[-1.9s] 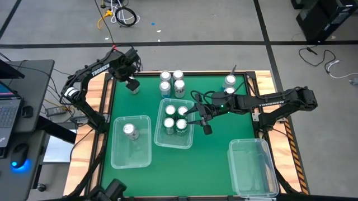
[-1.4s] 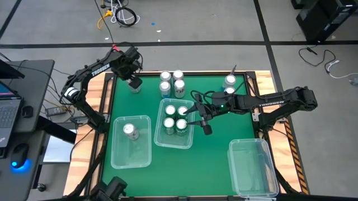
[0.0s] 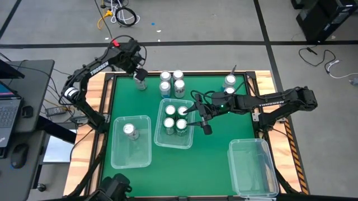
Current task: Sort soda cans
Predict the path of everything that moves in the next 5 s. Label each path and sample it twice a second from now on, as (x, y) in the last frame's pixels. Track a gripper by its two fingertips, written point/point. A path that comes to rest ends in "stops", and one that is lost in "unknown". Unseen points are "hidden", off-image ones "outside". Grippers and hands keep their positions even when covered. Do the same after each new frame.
silver soda can with red lettering: (140, 83) (141, 83) (141, 82) (141, 83) (141, 84) (140, 85) (138, 82) (139, 91) (142, 108) (133, 137) (126, 145)
robot's left gripper: (134, 72)/(141, 76) (134, 75)/(142, 79) (137, 74)/(144, 79) (137, 76)/(144, 81) (138, 75)/(143, 79) (135, 78)/(140, 83) (134, 74)/(139, 80) (129, 76)/(134, 84) (133, 101)/(135, 109) (126, 129)/(128, 137) (119, 140)/(123, 147)

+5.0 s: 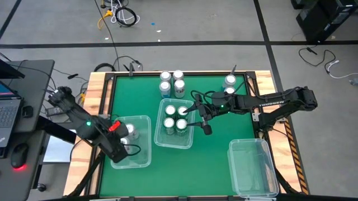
robot's left gripper: (119, 140)/(123, 147) (122, 140)/(126, 148) (122, 139)/(126, 146) (119, 138)/(125, 147) (126, 134)/(131, 143) (146, 129)/(146, 130) (150, 124)/(150, 124) (147, 119)/(147, 119) stops
robot's right gripper: (186, 125)/(184, 114) (186, 125)/(184, 114) (186, 125)/(184, 114) (186, 125)/(183, 113) (184, 120)/(183, 108) (186, 90)/(189, 81) (179, 87)/(183, 79) (177, 90)/(181, 81) (183, 84)/(188, 76) (180, 87)/(184, 78) (177, 88)/(181, 80)

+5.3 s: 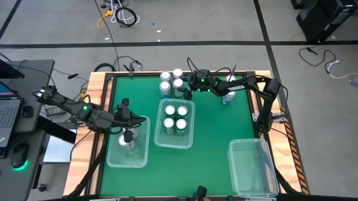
silver soda can with red lettering: (178, 88) (178, 84) (179, 83) (160, 104) (141, 121) (137, 123) (139, 125) (140, 128) (141, 133) (142, 137) (143, 146)
robot's left gripper: (146, 119)/(146, 119) (146, 118)/(146, 118) (137, 115)/(137, 115) (132, 109)/(132, 109) (128, 99)/(128, 99) (128, 99)/(128, 99) (128, 99)/(128, 99) (130, 100)/(130, 100) stops
robot's right gripper: (177, 88)/(180, 80) (177, 83)/(180, 76) (180, 84)/(182, 75) (164, 106)/(164, 95) (142, 123)/(141, 112) (139, 124)/(138, 114) (139, 125)/(139, 115) (139, 126)/(139, 116) (140, 127)/(140, 115) (140, 126)/(140, 115) (146, 134)/(144, 128)

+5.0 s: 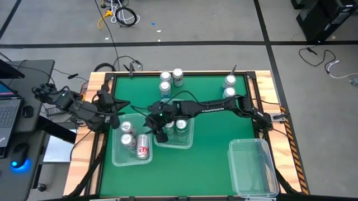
robot's left gripper: (131, 103)/(131, 103) (139, 118)/(139, 118) (146, 145)/(146, 145) (140, 159)/(140, 159) (142, 157)/(142, 157) (142, 157)/(142, 157) (141, 153)/(141, 153) (141, 146)/(141, 146) (142, 143)/(142, 143) (144, 141)/(144, 141) (147, 137)/(147, 137)
robot's right gripper: (146, 134)/(144, 128) (161, 127)/(161, 126) (176, 114)/(176, 114) (183, 111)/(183, 111) stops

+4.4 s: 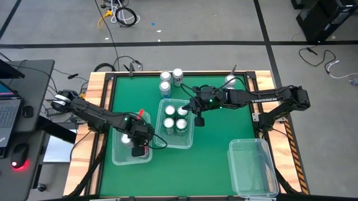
robot's left gripper: (143, 143)/(143, 143) (144, 132)/(144, 132) (144, 149)/(144, 149) (143, 148)/(143, 148) (144, 147)/(144, 147) (145, 143)/(145, 143) (145, 145)/(145, 145) (144, 148)/(144, 148) (143, 148)/(143, 148) (143, 149)/(143, 149) (139, 141)/(139, 141)

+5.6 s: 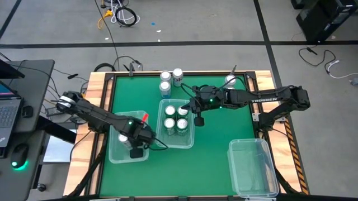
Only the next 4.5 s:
silver soda can with red lettering: (140, 140) (139, 140) hidden hidden hidden hidden hidden (137, 136) (136, 133) (136, 133)
robot's left gripper: (139, 144)/(139, 144) (141, 143)/(141, 143) (137, 136)/(137, 136) (135, 124)/(135, 124) (139, 133)/(139, 133) (139, 144)/(139, 144) (138, 141)/(138, 141) (139, 136)/(139, 136) stops

